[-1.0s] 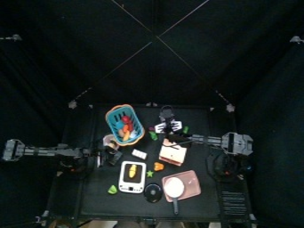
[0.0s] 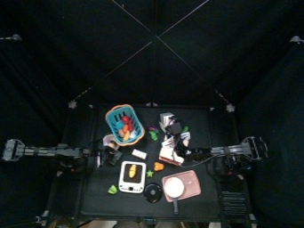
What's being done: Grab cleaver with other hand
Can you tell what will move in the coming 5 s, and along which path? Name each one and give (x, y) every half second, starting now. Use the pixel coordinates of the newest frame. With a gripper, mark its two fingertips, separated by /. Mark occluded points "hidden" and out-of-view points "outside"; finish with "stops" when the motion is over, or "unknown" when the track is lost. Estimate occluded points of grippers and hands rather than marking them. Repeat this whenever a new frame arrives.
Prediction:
toy cleaver: (167, 155) (155, 155) (144, 155) (139, 158) (137, 159) (136, 160) stops
robot's left gripper: (117, 150)/(117, 160) (118, 151)/(117, 161) (118, 152)/(117, 163) (123, 155)/(121, 165) (127, 157)/(125, 167) (129, 157)/(128, 167) (130, 156)/(128, 166) (131, 157)/(130, 166) (131, 159)/(131, 162) stops
robot's right gripper: (165, 132)/(169, 131) (164, 146)/(167, 143) (160, 159)/(161, 155) (152, 163)/(153, 159) (148, 165)/(149, 161) (148, 167)/(149, 163) (148, 168)/(149, 164) (148, 168)/(149, 164) (148, 168)/(149, 164) (148, 168)/(149, 164) (149, 170)/(150, 166)

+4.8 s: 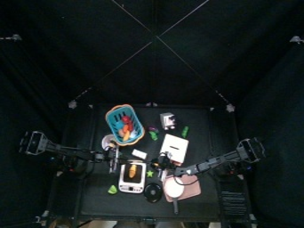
robot's right gripper: (149, 168)/(150, 164) (150, 169)/(151, 166) (148, 169)/(150, 164) (148, 168)/(149, 162) (147, 171)/(149, 164) (153, 167)/(157, 159) (157, 165)/(162, 162) (165, 165)/(171, 163) (161, 166)/(165, 156) (151, 173)/(152, 161) (149, 171)/(150, 159)

